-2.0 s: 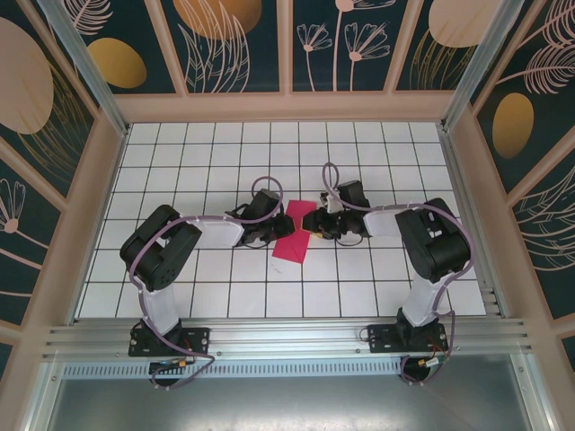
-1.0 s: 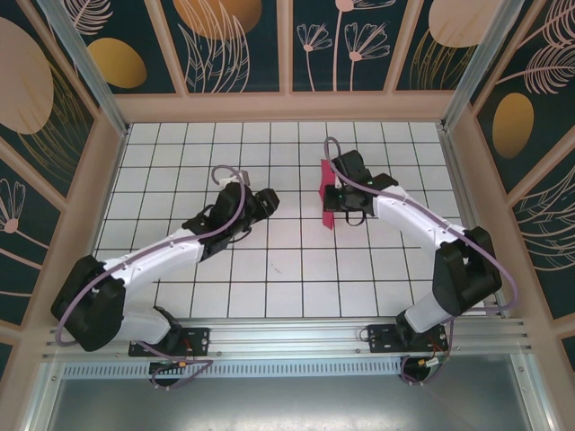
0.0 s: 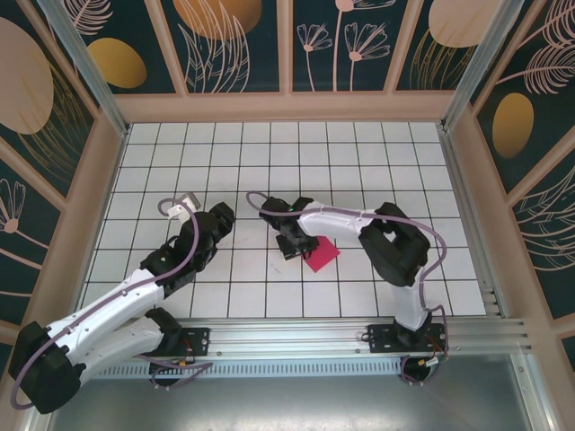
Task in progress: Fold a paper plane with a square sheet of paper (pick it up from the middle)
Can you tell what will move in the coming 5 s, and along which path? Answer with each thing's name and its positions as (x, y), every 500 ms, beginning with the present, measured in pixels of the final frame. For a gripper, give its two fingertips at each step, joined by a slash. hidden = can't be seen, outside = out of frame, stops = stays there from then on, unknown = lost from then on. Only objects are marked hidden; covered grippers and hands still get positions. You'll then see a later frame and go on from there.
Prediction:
robot's left gripper: (213, 216)/(225, 207) (259, 219)/(264, 216) (295, 234)/(301, 232) (296, 242)/(302, 240) (296, 243)/(301, 242) (296, 243)/(302, 242) (295, 236)/(305, 235) (304, 256)/(320, 263) (306, 256)/(322, 265) (308, 255)/(311, 256) (305, 259)/(306, 259)
robot's right gripper: (293, 253)/(305, 248) (306, 226)/(310, 226) (311, 257)/(312, 257) (318, 237)/(327, 240) (320, 231)/(330, 233) (315, 234)/(322, 235) (320, 238)/(321, 238) (311, 237)/(312, 237) (312, 236)/(312, 236) (312, 235)/(312, 236) (315, 223)/(322, 227)

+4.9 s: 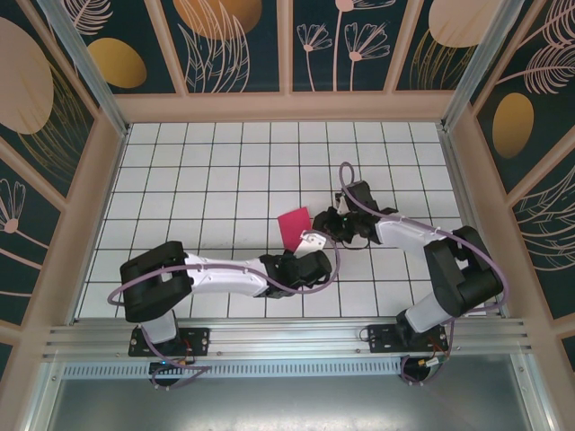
robot's left gripper: (308, 257)/(308, 258) (305, 260)/(306, 260) (300, 258)/(301, 258) (296, 254)/(297, 254) (294, 251)/(294, 251) stops
robot's right gripper: (313, 227)/(320, 231) (302, 210)/(304, 211) (300, 225)/(301, 226) stops

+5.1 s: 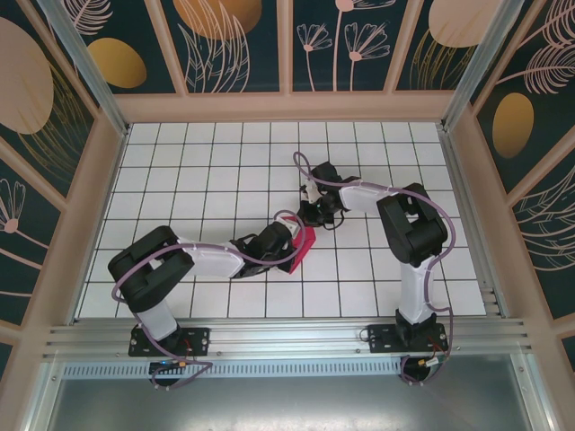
robot's right gripper: (299, 225)/(300, 225) (315, 209)/(319, 210) (309, 242)/(310, 243) (306, 247)/(306, 248) (310, 238)/(310, 238) (312, 244)/(312, 244) (312, 237)/(312, 237) (312, 239)/(313, 239) (306, 246)/(307, 247) (304, 246)/(305, 246) (302, 254)/(303, 254)

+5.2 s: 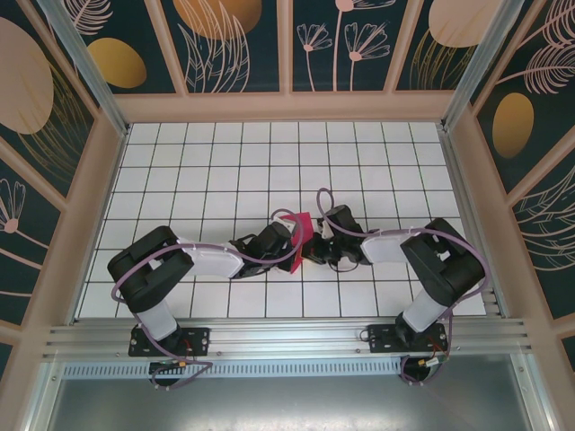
robot's right gripper: (301, 255)/(301, 255) (297, 261)/(297, 261) (296, 259)/(297, 259) (294, 266)/(295, 266) (294, 267)/(294, 268) (292, 270)/(292, 270) (293, 271)/(293, 271) (291, 272)/(292, 272) (291, 270)/(291, 270) (291, 272)/(292, 272) (309, 248)/(310, 248)

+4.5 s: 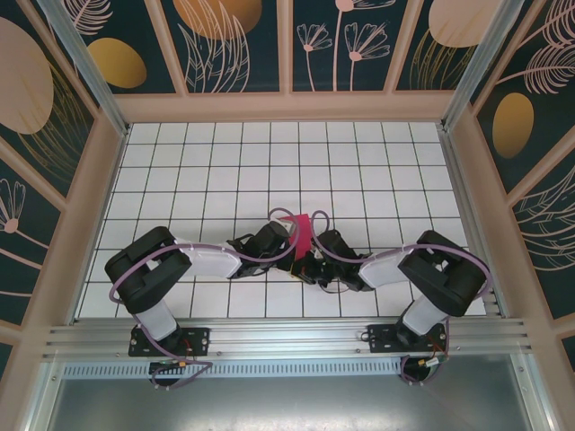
robot's left gripper: (292, 254)/(293, 254) (292, 254)/(293, 254) (289, 253)/(294, 254) (291, 231)/(293, 231) (292, 247)/(293, 247) stops
robot's right gripper: (291, 272)/(292, 272) (309, 248)/(309, 249) (303, 243)/(304, 243) (303, 242)/(303, 242) (303, 242)/(303, 242) (306, 232)/(306, 232) (310, 236)/(311, 237) (306, 244)/(306, 244) (299, 261)/(300, 261) (295, 268)/(296, 268) (300, 254)/(302, 255)

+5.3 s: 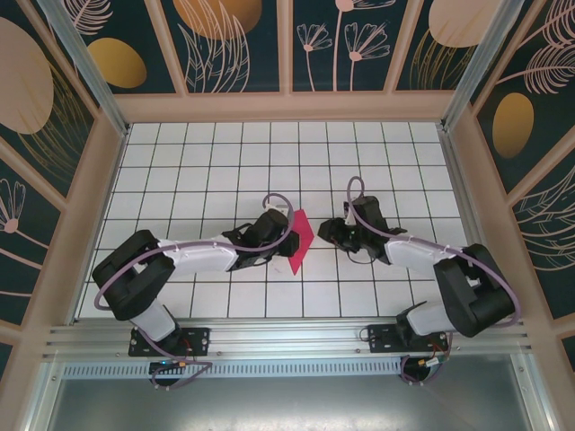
robot's left gripper: (291, 240)/(296, 240) (286, 241)/(291, 242) (285, 247)/(288, 247) (285, 248)/(287, 248) (284, 247)/(287, 247) (283, 248)/(286, 248) (277, 237)/(287, 238) (283, 255)/(297, 259) (288, 254)/(302, 259) (289, 255)/(300, 260) (292, 255)/(297, 258)
robot's right gripper: (319, 233)/(327, 237) (310, 234)/(319, 239) (307, 235)/(315, 239) (305, 234)/(312, 238) (307, 235)/(315, 238) (302, 237)/(307, 239) (299, 240)/(299, 240) (304, 242)/(304, 242) stops

